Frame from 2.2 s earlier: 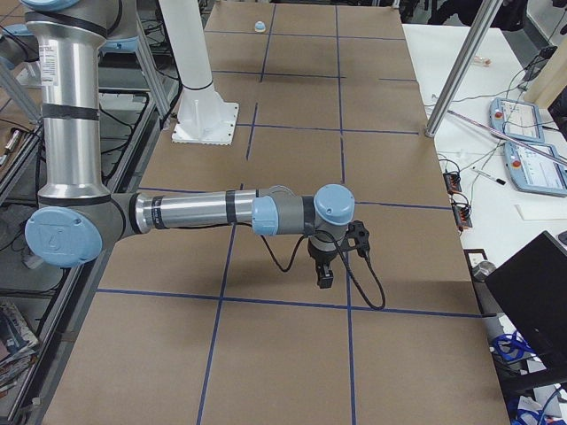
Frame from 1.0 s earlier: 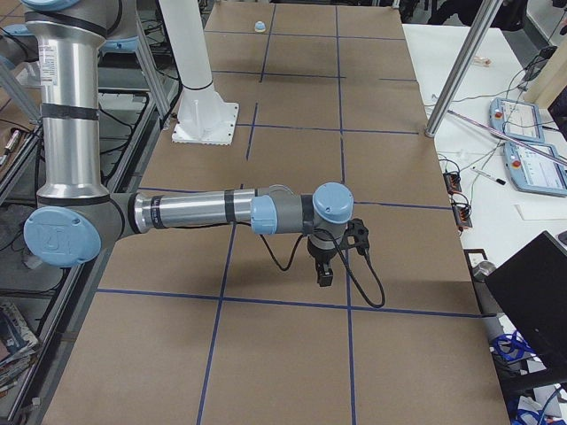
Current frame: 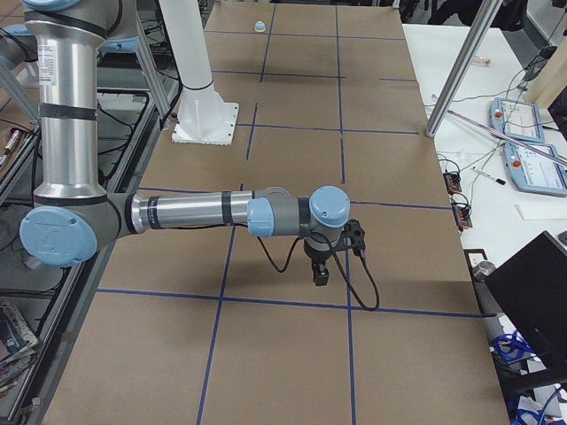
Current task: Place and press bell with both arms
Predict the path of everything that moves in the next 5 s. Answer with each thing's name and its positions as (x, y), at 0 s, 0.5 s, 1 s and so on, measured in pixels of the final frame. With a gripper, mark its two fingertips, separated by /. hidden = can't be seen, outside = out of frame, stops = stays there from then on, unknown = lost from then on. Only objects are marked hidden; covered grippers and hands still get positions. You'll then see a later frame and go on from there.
robot's left gripper: outside/(296, 2) outside/(295, 6) (291, 9)/(288, 17) (279, 17)/(275, 24) (270, 21)/(265, 28) (266, 25)/(260, 31) (265, 27)/(258, 33) (264, 28)/(257, 33) (263, 28)/(257, 34) (262, 30)/(257, 34) (265, 34)/(261, 37)

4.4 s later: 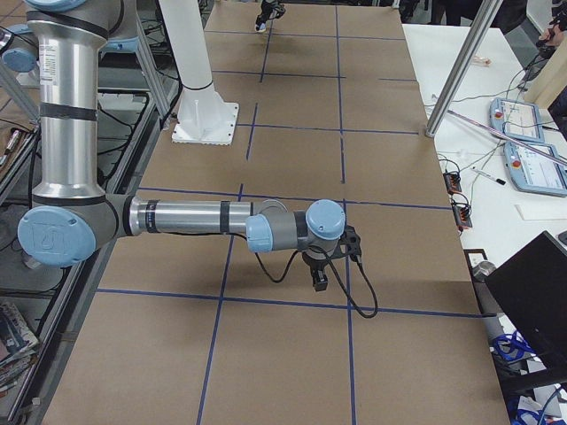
small blue and white bell: (260, 27) (266, 32) (276, 42) (290, 61) (304, 81) (318, 108) (320, 117) (319, 121) (317, 124) stops
robot's left gripper: (262, 29)/(257, 34) (265, 33)/(260, 37) (278, 44)/(275, 47) (293, 68)/(291, 70) (306, 85)/(305, 89) (319, 111)/(319, 118) (322, 118)/(322, 127) (315, 122)/(315, 131) (315, 123)/(315, 132) (319, 120)/(319, 132) (328, 111)/(329, 122)

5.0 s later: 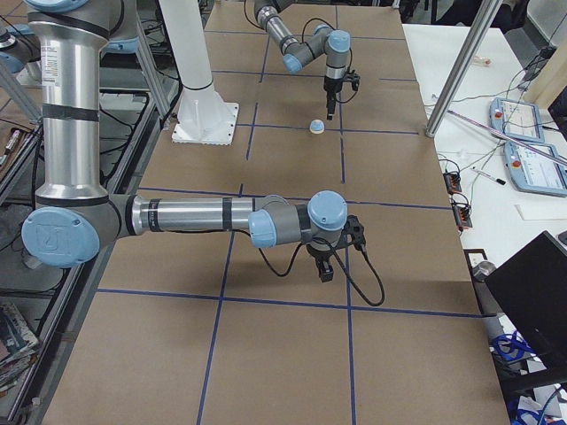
robot's left gripper: (328, 112)/(328, 123) (330, 85)/(331, 93) (325, 61)/(324, 69) (323, 56)/(322, 64) (322, 55)/(320, 63) (322, 55)/(320, 63) (322, 55)/(320, 63) (322, 54)/(320, 61) (319, 52)/(317, 60) (317, 46)/(314, 54) (319, 20)/(313, 27)
robot's right gripper: (314, 247)/(322, 276) (325, 209)/(333, 235) (336, 149)/(338, 165) (325, 124)/(325, 124) (324, 117)/(324, 117) (321, 120)/(321, 120) (320, 122)/(320, 122) (324, 114)/(324, 114) (335, 143)/(335, 143) (348, 186)/(351, 199) (341, 236)/(349, 262)

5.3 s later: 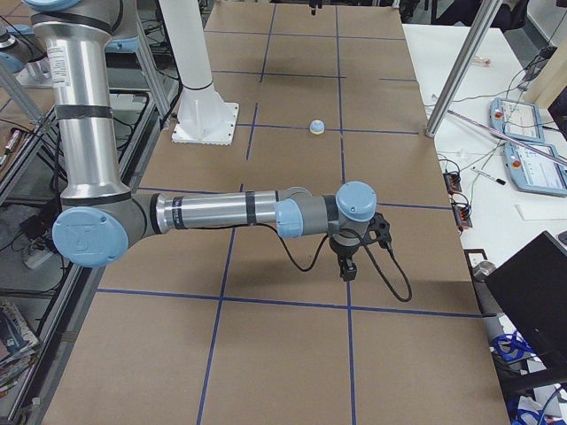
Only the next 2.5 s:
robot's left gripper: (319, 10)/(313, 16) (316, 4)/(312, 11) (315, 4)/(311, 10) (315, 4)/(312, 10) outside/(312, 6) outside/(313, 2)
robot's right gripper: (332, 251)/(341, 280) (323, 261)/(330, 292) (322, 262)/(329, 292) stops

